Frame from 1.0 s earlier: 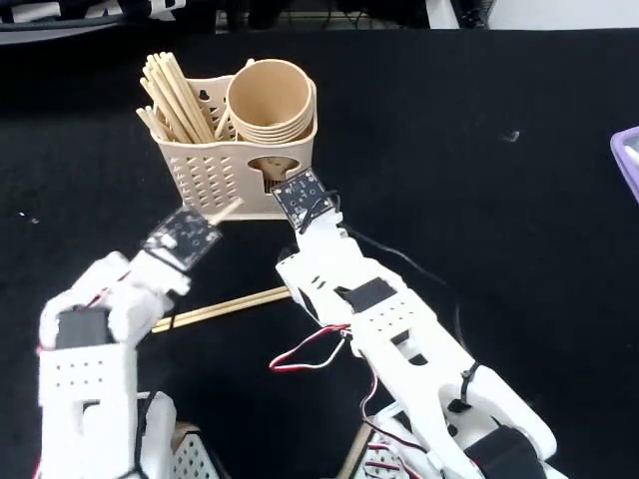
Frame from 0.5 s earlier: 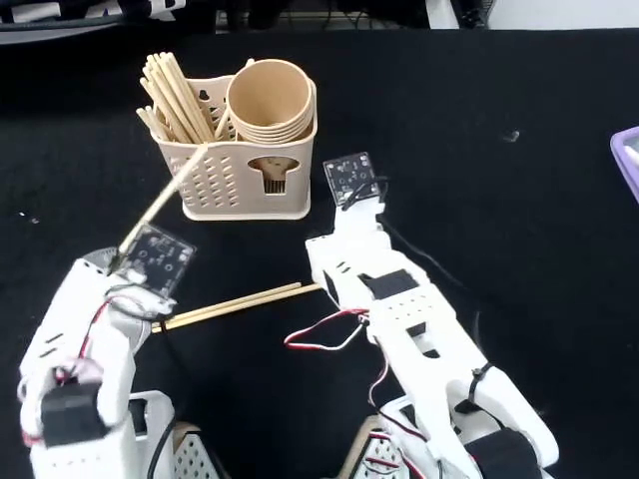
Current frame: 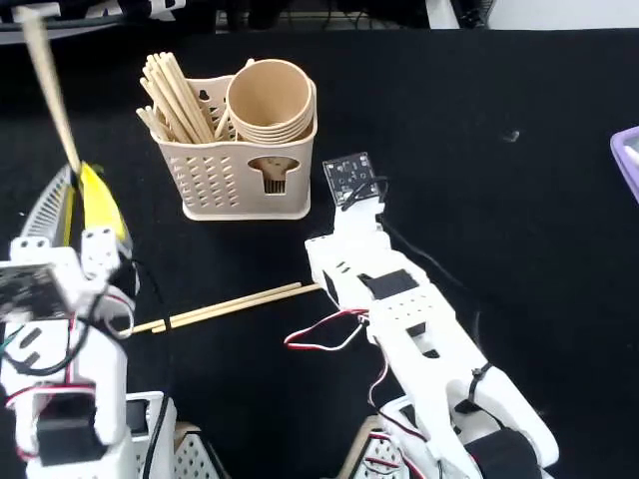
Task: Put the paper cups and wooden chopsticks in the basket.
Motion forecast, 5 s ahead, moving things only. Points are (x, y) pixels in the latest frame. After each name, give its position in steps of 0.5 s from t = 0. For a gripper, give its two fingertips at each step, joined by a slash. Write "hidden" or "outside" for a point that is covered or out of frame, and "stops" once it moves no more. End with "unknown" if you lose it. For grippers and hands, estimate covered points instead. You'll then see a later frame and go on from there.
wooden chopstick: (76, 163) (144, 100) (187, 65) (191, 89) (191, 121) stops
wooden chopstick: (210, 309) (210, 309) (210, 309) (210, 309) (210, 309) (210, 309) (210, 309) (210, 309) (214, 314) (239, 325) (232, 279)
wooden chopstick: (243, 305) (243, 305) (243, 305) (243, 305) (243, 305) (243, 305) (243, 305) (243, 305) (247, 317) (273, 334) (264, 297)
left gripper: (71, 164)/(83, 163) (139, 101)/(150, 98) (182, 64)/(193, 61) (175, 72)/(190, 69) (113, 140)/(129, 136) (66, 256)/(77, 251) (94, 281)/(103, 277) stops
right gripper: (335, 255)/(345, 252) (335, 255)/(345, 252) (335, 255)/(345, 252) (335, 255)/(345, 252) (308, 273)/(317, 268) (263, 305)/(277, 289) (254, 324)/(265, 290) (242, 325)/(246, 290) (237, 324)/(238, 308) (253, 332)/(254, 324) (246, 291)/(250, 284)

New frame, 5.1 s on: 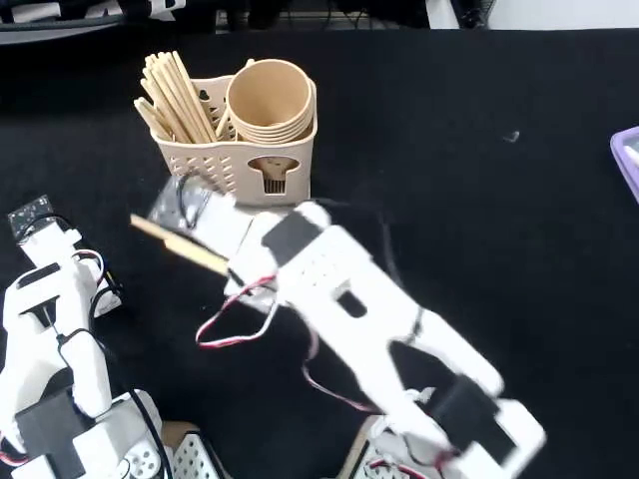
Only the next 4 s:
wooden chopstick: (229, 267) (224, 163) (178, 38) (180, 55) (209, 116) stops
wooden chopstick: (261, 286) (246, 190) (187, 66) (182, 74) (197, 121) stops
left gripper: (97, 281)/(106, 277) (97, 281)/(106, 277) (97, 281)/(106, 277) (97, 281)/(106, 277) (96, 282)/(105, 278) (100, 284)/(109, 280) (125, 293)/(135, 292) (140, 308)/(150, 308) (144, 322)/(154, 322)
right gripper: (244, 280)/(248, 273) (235, 183)/(243, 178) (175, 42)/(187, 36) (173, 38)/(193, 32) (224, 51)/(260, 41) (349, 186)/(363, 182) (381, 242)/(393, 240) (383, 292)/(395, 289) (384, 316)/(395, 314)

